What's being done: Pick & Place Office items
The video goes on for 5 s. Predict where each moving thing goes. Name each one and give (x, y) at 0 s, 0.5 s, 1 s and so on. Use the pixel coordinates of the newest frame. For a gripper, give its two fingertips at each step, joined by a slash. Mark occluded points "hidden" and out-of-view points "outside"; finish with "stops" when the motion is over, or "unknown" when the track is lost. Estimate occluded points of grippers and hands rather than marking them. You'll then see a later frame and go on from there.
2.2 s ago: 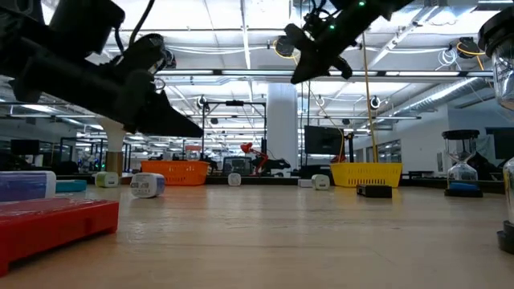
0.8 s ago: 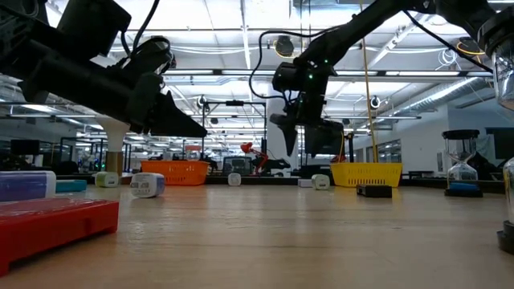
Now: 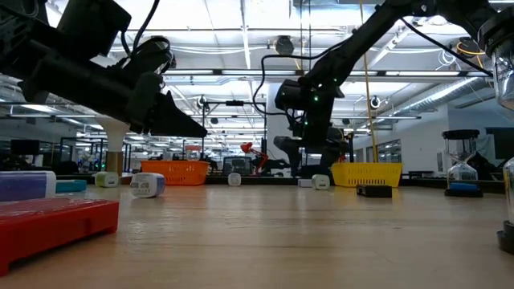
small white box: (306, 183) (306, 183) (306, 180) (313, 159) (343, 116) (366, 134) (376, 157) hidden hidden hidden hidden
robot's right gripper: (295, 178)/(319, 178) (298, 183)/(318, 184) (302, 184)/(315, 185) (303, 162)/(315, 163) (341, 111)/(353, 113) (356, 138)/(367, 139) (369, 159)/(379, 158) (378, 167)/(389, 166) (379, 175)/(389, 173) (377, 172)/(391, 170) (362, 150)/(368, 151)

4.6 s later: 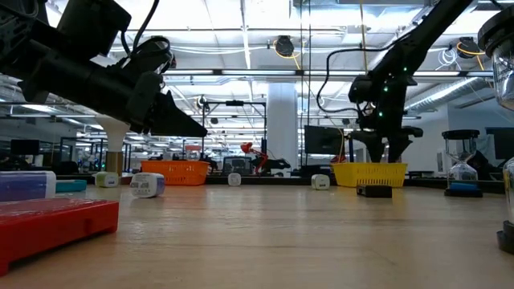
green and white digital timer: (320, 182) (320, 182) (320, 182) (320, 182) (320, 182) (320, 182) (320, 182) (320, 182) (320, 182) (320, 182) (323, 165)
robot's left gripper: (205, 132)/(206, 132) (205, 132)/(206, 132) (205, 132)/(206, 132) (205, 132)/(206, 132) (206, 131)/(207, 131) (208, 132)/(209, 132) (206, 137)/(206, 137) (199, 145)/(199, 145) (195, 149)/(195, 149) stops
robot's right gripper: (375, 168)/(390, 166) (362, 151)/(365, 151) (366, 162)/(366, 162) (353, 164)/(353, 164) (342, 139)/(342, 139) (306, 124)/(306, 124) (325, 140)/(329, 141) (301, 131)/(311, 133) (303, 155)/(322, 157) (308, 184)/(327, 183) (311, 183)/(319, 182)

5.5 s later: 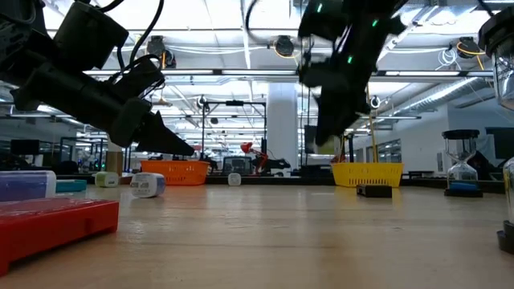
green and white digital timer: (327, 144) (396, 96) hidden hidden hidden hidden hidden hidden hidden hidden hidden
robot's right gripper: (322, 147)/(327, 148) (387, 92)/(386, 99) outside outside outside outside outside outside (476, 10)/(475, 11) outside (299, 4)/(299, 5)

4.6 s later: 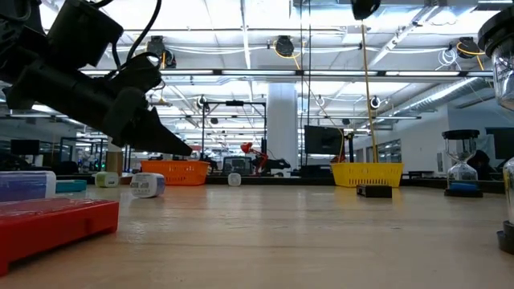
robot's left gripper: (191, 151)/(191, 151) (198, 130)/(198, 130) (157, 86)/(156, 85) (54, 75)/(54, 75) outside outside outside outside outside outside (67, 79)/(67, 77)
robot's right gripper: outside outside outside outside (325, 24)/(325, 25) stops

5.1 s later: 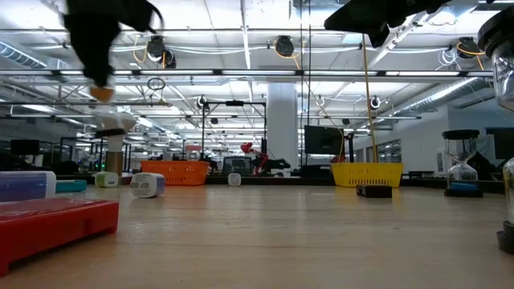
hourglass with orange sand: (104, 103) (149, 131) (151, 151) (155, 157) (158, 159) (157, 162) (156, 163) (156, 163) (156, 163) (150, 151) (160, 131)
robot's left gripper: (97, 89)/(99, 89) (144, 119)/(151, 120) (148, 142)/(156, 145) (149, 146)/(157, 147) (152, 146)/(161, 147) (151, 145)/(158, 147) (156, 145)/(156, 147) (159, 149)/(153, 152) (156, 150)/(152, 152) (152, 133)/(144, 134) (163, 119)/(158, 121)

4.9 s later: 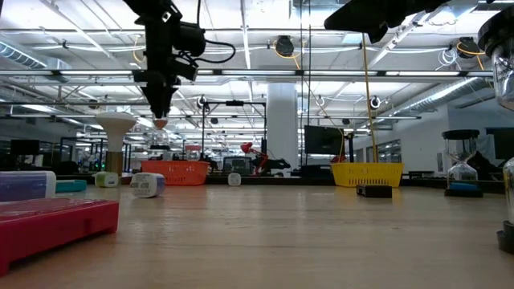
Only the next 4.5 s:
hourglass with orange sand: (160, 130) (163, 136) (168, 149) (172, 157) (172, 159) stops
robot's left gripper: (164, 118)/(158, 120) (168, 124)/(162, 126) (173, 143)/(167, 145) (177, 147)/(171, 150) (179, 147)/(174, 150) (175, 150)/(169, 153) (174, 149)/(168, 153) (177, 141)/(170, 147) (178, 107)/(176, 111) (182, 113)/(182, 114)

